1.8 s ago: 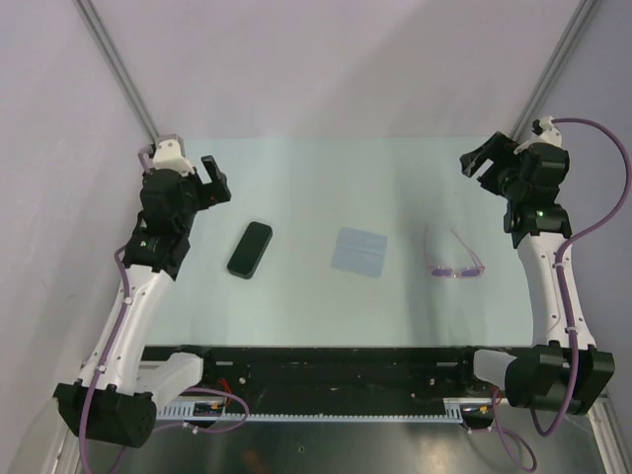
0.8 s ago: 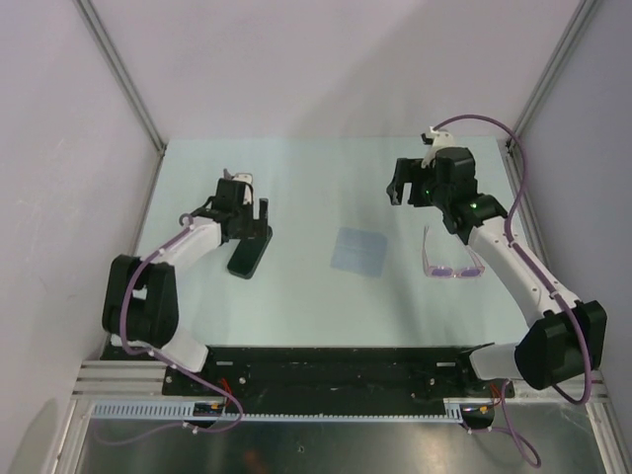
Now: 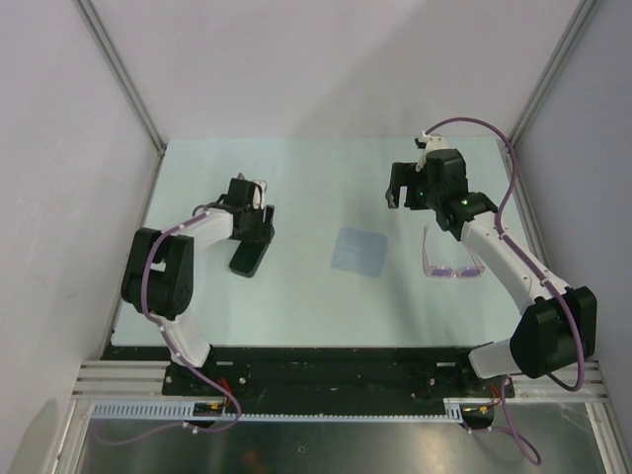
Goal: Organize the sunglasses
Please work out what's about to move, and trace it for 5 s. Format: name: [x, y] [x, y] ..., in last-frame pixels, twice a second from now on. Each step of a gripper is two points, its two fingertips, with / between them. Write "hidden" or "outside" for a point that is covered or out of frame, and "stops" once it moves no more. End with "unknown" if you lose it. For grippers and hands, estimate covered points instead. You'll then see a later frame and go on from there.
dark green glasses case: [252, 250] [264, 252] [278, 259] [283, 263] [283, 263] [284, 263] stops
robot's left gripper: [247, 237]/[269, 240] [257, 236]/[279, 241] [280, 246]/[305, 261] [249, 239]/[272, 240] [272, 289]/[273, 288] [284, 297]/[284, 297] [276, 283]/[277, 283] [255, 272]/[264, 268] [213, 256]/[241, 239] [192, 253]/[219, 232] [194, 251]/[221, 231]
robot's right gripper: [388, 195]/[418, 193] [384, 197]/[413, 195] [363, 213]/[391, 209] [316, 226]/[338, 219] [291, 220]/[296, 219] [290, 233]/[295, 231] [310, 255]/[317, 252] [301, 261]/[326, 245] [275, 272]/[298, 251] [275, 278]/[297, 257] [279, 281]/[298, 263]

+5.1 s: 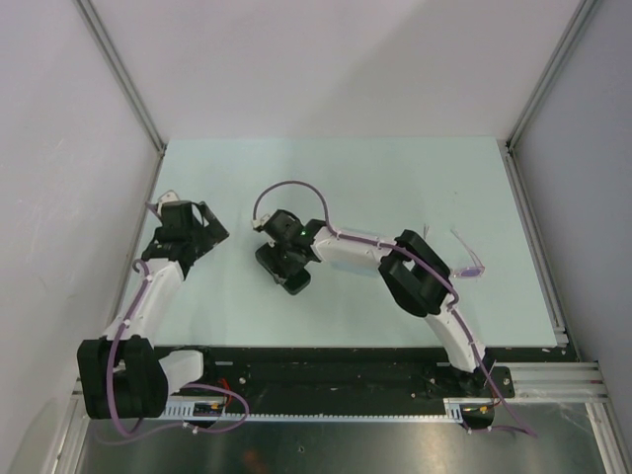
dark green glasses case: [283, 268] [299, 223] [304, 159] [304, 157] [298, 170] [297, 179] [297, 182] [298, 187] [300, 189] [299, 188] [303, 183]
robot's left gripper: [194, 251]/[221, 231] [213, 220]/[239, 205] [269, 157]/[284, 165] [286, 151]/[296, 170] [291, 152]/[297, 173] [292, 160]/[293, 185] [291, 164]/[291, 195] [294, 167]/[291, 200] [296, 175]/[291, 207] [299, 168]/[295, 201] [265, 142]/[274, 163]
robot's right gripper: [281, 278]/[297, 264] [294, 231]/[313, 224] [301, 163]/[316, 157] [303, 173]/[311, 163] [297, 190]/[302, 176] [304, 198]/[302, 182] [308, 203]/[301, 185] [314, 205]/[306, 187] [321, 207]/[312, 188] [325, 204]/[317, 186] [327, 189]/[327, 176]

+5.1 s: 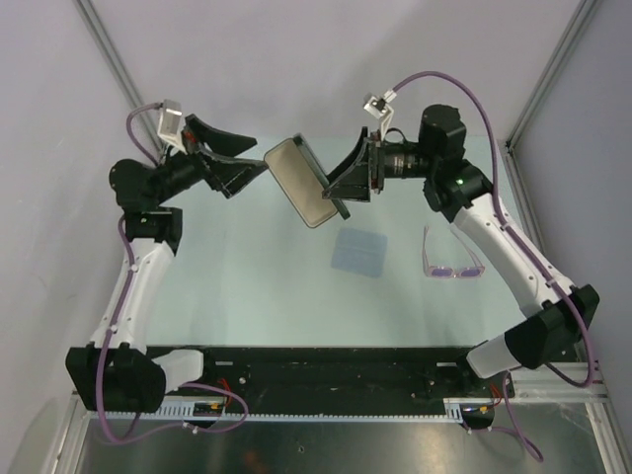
dark green glasses case: [305, 182] [280, 246] [265, 264] [262, 266] [261, 265] [261, 263] [262, 261] stops
robot's left gripper: [255, 139]/[266, 161] [246, 168]/[259, 179] [248, 194]/[262, 202] [249, 199]/[264, 203] [250, 195]/[264, 198] [251, 197]/[265, 200] [228, 198]/[251, 193] [221, 219]/[245, 208] [213, 229]/[238, 216] [202, 228]/[229, 213] [199, 230]/[226, 214]
robot's right gripper: [323, 193]/[325, 180] [288, 243]/[293, 241] [269, 262]/[274, 261] [264, 261]/[270, 262] [265, 255]/[273, 258] [268, 248]/[279, 248] [288, 209]/[307, 206] [332, 232]/[350, 232] [294, 283]/[294, 282] [269, 293]/[270, 292] [274, 282]/[274, 281]

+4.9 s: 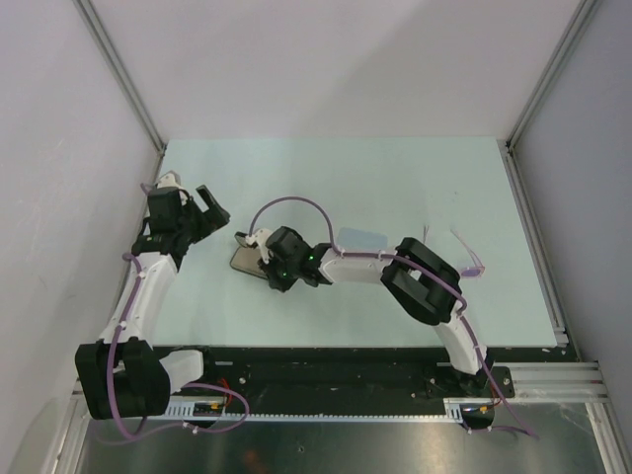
robot's left gripper: [199, 230]/[226, 214] [200, 230]/[227, 214] [234, 201]/[261, 193] [293, 193]/[317, 191] [336, 220]/[349, 220] [338, 225]/[347, 225] [340, 225]/[348, 225] [341, 225]/[348, 226] [343, 227]/[349, 228] stops
robot's right gripper: [272, 285]/[273, 284] [283, 269]/[284, 268] [284, 257]/[305, 245] [373, 207]/[388, 209] [385, 230]/[394, 232] [382, 234]/[392, 236] [382, 234]/[390, 236] [382, 234]/[387, 234] stops

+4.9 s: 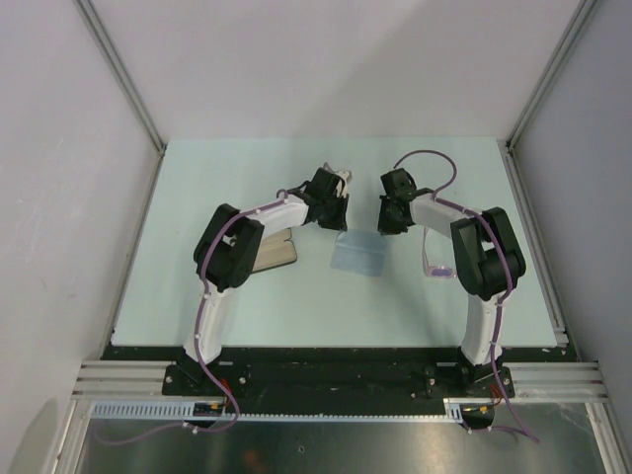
robot's left gripper: [346, 230]/[346, 230] [346, 232]/[346, 232] [342, 239]/[342, 239] [341, 240]/[341, 240] [342, 241]/[342, 241] [342, 247]/[342, 247] [342, 251]/[342, 251] [343, 252]/[343, 252] [339, 255]/[342, 256] [336, 248]/[346, 251] [341, 250]/[348, 251]
robot's right gripper: [383, 233]/[383, 233] [380, 238]/[380, 238] [381, 241]/[381, 241] [380, 241]/[380, 241] [378, 242]/[378, 242] [376, 251]/[376, 251] [376, 253]/[376, 253] [376, 253]/[376, 253] [370, 254]/[379, 254] [367, 251]/[377, 251] [367, 252]/[370, 252]

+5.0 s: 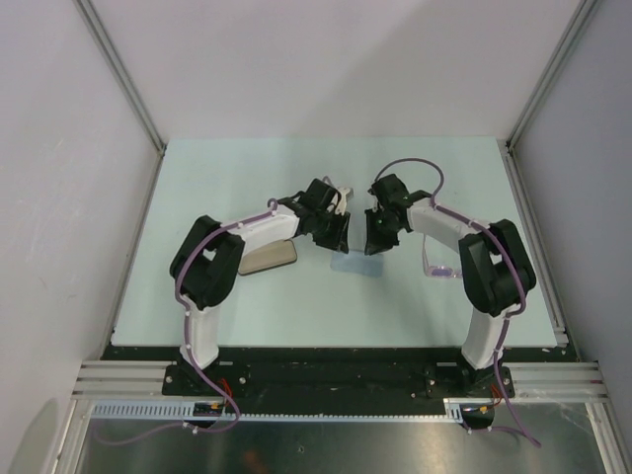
robot's left gripper: [341, 250]/[348, 252] [345, 251]/[350, 252] [344, 250]/[349, 251] [344, 250]/[349, 251] [344, 250]/[349, 251] [340, 246]/[353, 248] [328, 242]/[344, 245] [326, 256]/[340, 258] [329, 258]/[341, 258] [333, 259]/[343, 259] [336, 259]/[342, 259]
robot's right gripper: [366, 253]/[369, 253] [361, 251]/[362, 252] [365, 251]/[366, 251] [370, 252]/[371, 252] [381, 255]/[382, 256] [383, 246]/[390, 247] [385, 251]/[395, 254] [383, 261]/[393, 264] [378, 261]/[387, 264] [376, 263]/[384, 266] [376, 264]/[382, 266]

